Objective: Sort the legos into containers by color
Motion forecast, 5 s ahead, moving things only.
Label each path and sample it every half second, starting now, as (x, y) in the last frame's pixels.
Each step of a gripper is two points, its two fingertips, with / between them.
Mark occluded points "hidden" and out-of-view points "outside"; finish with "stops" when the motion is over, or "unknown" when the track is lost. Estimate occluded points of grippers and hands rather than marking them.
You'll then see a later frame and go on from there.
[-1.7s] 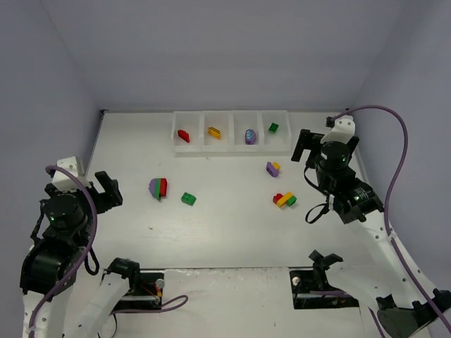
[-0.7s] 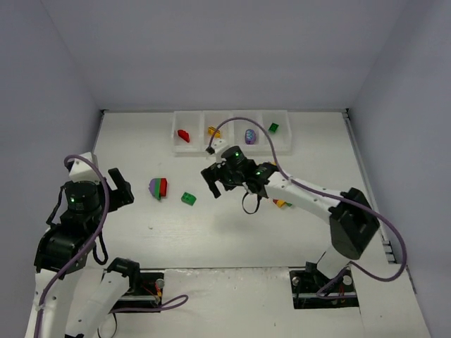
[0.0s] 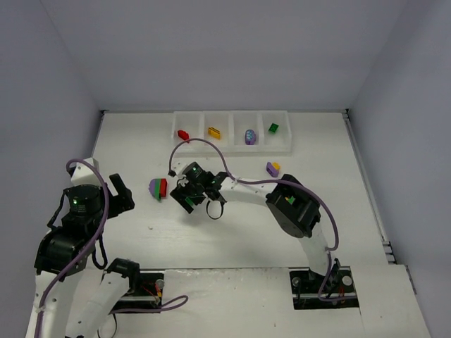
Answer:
green rectangular brick: (188, 199) hidden hidden hidden (274, 139) (274, 139) (274, 139) hidden hidden hidden (274, 139)
purple scalloped brick: (272, 170) (272, 170) (272, 170) (272, 170) (272, 170) (271, 170) (267, 171) (259, 173) (247, 179) (235, 186) (228, 189)
small yellow brick: (276, 165) (276, 165) (276, 165) (276, 165) (276, 165) (276, 166) (271, 166) (263, 168) (252, 177) (240, 185) (234, 190)
robot's left gripper: (103, 198)/(129, 190) (104, 198)/(130, 190) (115, 194)/(140, 187) (123, 190)/(147, 183) (126, 190)/(150, 183) (130, 193)/(153, 186) (130, 195)/(153, 189) stops
robot's right gripper: (184, 206)/(198, 190) (193, 194)/(199, 189) (272, 123)/(280, 122) (276, 133)/(285, 133) (275, 130)/(289, 132) (280, 151)/(292, 157) (278, 166)/(281, 167) (262, 169)/(264, 169) (243, 179)/(245, 179) (230, 192)/(232, 193) (225, 179)/(233, 176)

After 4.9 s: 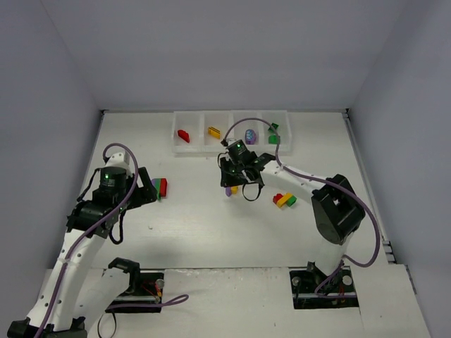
purple scalloped brick: (228, 189) (228, 189) (228, 189) (228, 189) (228, 188) (218, 178) (205, 177) (203, 175) (202, 177) (203, 177) (195, 173)
small yellow brick: (234, 190) (234, 190) (234, 190) hidden hidden hidden hidden hidden (210, 173) (210, 174) hidden
robot's left gripper: (131, 197)/(154, 191) (133, 194)/(156, 189) (136, 194)/(158, 189) (136, 194)/(159, 190) (137, 193)/(160, 189) (145, 192)/(166, 188) (173, 167)/(189, 160) (193, 170)/(206, 168) (200, 172)/(208, 172) (205, 173)/(208, 173) (196, 170)/(199, 169)
robot's right gripper: (222, 185)/(226, 184) (235, 180)/(246, 170) (238, 191)/(245, 179) (235, 196)/(241, 182) (233, 194)/(237, 185) (226, 185)/(228, 178) (207, 183)/(209, 174) (208, 181)/(210, 171) (206, 183)/(208, 173) (208, 184)/(210, 174) (225, 181)/(228, 172)

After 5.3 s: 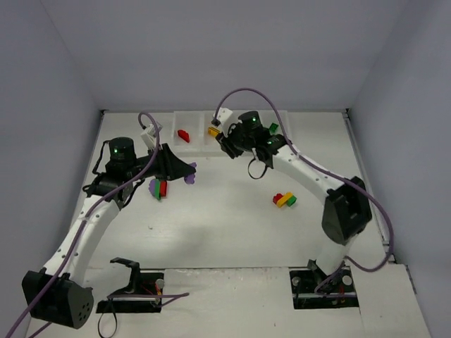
purple scalloped brick: (190, 173) (182, 181) (179, 174) (182, 157) (185, 151) (188, 149) (188, 148) (201, 136) hidden hidden (245, 140)
robot's left gripper: (190, 169)/(194, 169) (179, 177)/(184, 177) (176, 173)/(181, 172) (178, 153)/(182, 150) (183, 149)/(187, 145) (185, 148)/(189, 145) (185, 146)/(189, 143) (173, 157)/(186, 146) (143, 174)/(162, 165) (143, 184)/(163, 176) (143, 187)/(163, 181)
robot's right gripper: (222, 149)/(227, 142) (211, 137)/(220, 131) (215, 140)/(228, 132) (200, 147)/(214, 135) (189, 156)/(202, 144) (183, 156)/(195, 145) (184, 156)/(189, 151) (197, 144)/(202, 140) (245, 133)/(251, 131) (239, 132)/(251, 129) (236, 144)/(249, 138)

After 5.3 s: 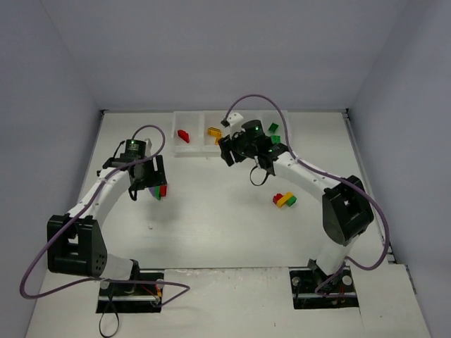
red rectangular brick: (163, 187) (163, 187) (170, 188) (192, 189) (197, 190) (197, 190) (197, 190) hidden hidden hidden hidden
green sloped brick: (157, 193) (157, 193) (163, 193) (184, 192) (190, 195) (190, 195) (190, 195) (192, 194) (195, 190) (197, 177) (197, 185)
small green square brick: hidden (158, 182) hidden (188, 183) (192, 184) hidden hidden hidden hidden (201, 166) (200, 172)
purple rounded brick: (152, 187) (152, 187) (159, 187) (181, 186) (187, 189) (187, 189) (187, 189) (188, 187) (191, 183) (193, 169) (192, 177)
robot's left gripper: (144, 188)/(164, 184) (143, 180)/(162, 175) (151, 187)/(168, 182) (182, 188)/(193, 185) (166, 184)/(183, 178) (152, 189)/(169, 183) (151, 194)/(169, 188) (152, 198)/(169, 191) (164, 190)/(180, 185) (181, 173)/(194, 171) (189, 170)/(198, 168)
robot's right gripper: (222, 156)/(234, 148) (201, 184)/(210, 169) (210, 194)/(219, 178) (218, 202)/(227, 186) (211, 199)/(221, 179) (199, 198)/(206, 177) (194, 204)/(199, 182) (195, 199)/(198, 185) (199, 193)/(203, 177) (201, 184)/(206, 166) (201, 188)/(206, 169)

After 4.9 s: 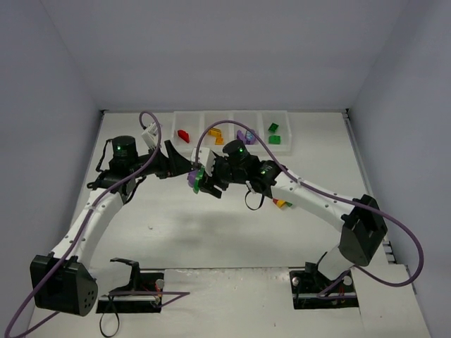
red rectangular brick: hidden (204, 174) (204, 174) (213, 179) (222, 167) hidden hidden (190, 137) stops
green sloped brick: (197, 185) (197, 183) (197, 182) (197, 183) (187, 179) (169, 180) (167, 185) (168, 184) (172, 171) (173, 165) (177, 163)
small green square brick: (200, 173) (199, 170) (199, 170) (199, 169) (189, 164) (168, 165) (165, 170) (166, 169) (168, 156) (169, 151) (173, 149)
purple rounded brick: (192, 177) (192, 175) (192, 175) (192, 175) (182, 171) (163, 173) (160, 179) (161, 177) (164, 164) (166, 159) (170, 158)
robot's left gripper: (186, 168)/(197, 166) (196, 172)/(204, 169) (202, 173)/(205, 172) (201, 175)/(204, 173) (191, 170)/(194, 168) (166, 168)/(171, 166) (163, 176)/(168, 173) (165, 175)/(169, 172) (167, 162)/(172, 159) (169, 156)/(173, 152) (173, 153)/(177, 150)
robot's right gripper: (201, 189)/(205, 171) (201, 187)/(205, 168) (202, 186)/(206, 167) (208, 189)/(213, 170) (222, 178)/(230, 163) (192, 141)/(200, 127) (184, 137)/(194, 124) (187, 139)/(201, 123) (194, 144)/(209, 127) (182, 173)/(194, 155) (176, 173)/(186, 157)

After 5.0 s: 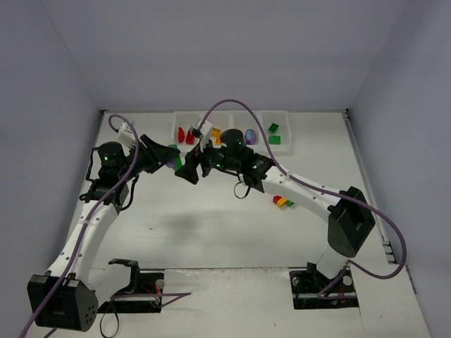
green sloped brick: (178, 163) (178, 161) (178, 159) (181, 158) (183, 157) (196, 153) (220, 139) (265, 118) hidden hidden (268, 137)
small green square brick: (173, 149) (173, 147) (173, 147) (175, 146) (177, 146) (180, 148) (182, 152) (184, 157) (188, 160) (192, 163) (195, 168)
purple rounded brick: (170, 158) (170, 156) (171, 156) (173, 155) (175, 155) (178, 157) (179, 160) (181, 164) (184, 167) (187, 170) (189, 174)
robot's left gripper: (173, 153)/(177, 150) (174, 152)/(177, 149) (172, 153)/(177, 149) (171, 155)/(179, 150) (173, 154)/(178, 152) (180, 158)/(184, 156) (179, 162)/(183, 160) (180, 166)/(184, 165) (181, 171)/(186, 171) (188, 171)/(191, 172) (190, 173)/(193, 174)
robot's right gripper: (175, 173)/(185, 157) (174, 169)/(179, 161) (175, 168)/(178, 163) (179, 167)/(182, 163) (179, 166)/(182, 162) (193, 165)/(196, 161) (212, 150)/(216, 147) (269, 124)/(274, 123) (266, 127)/(281, 125) (234, 137)/(246, 123) (210, 178)/(215, 153)

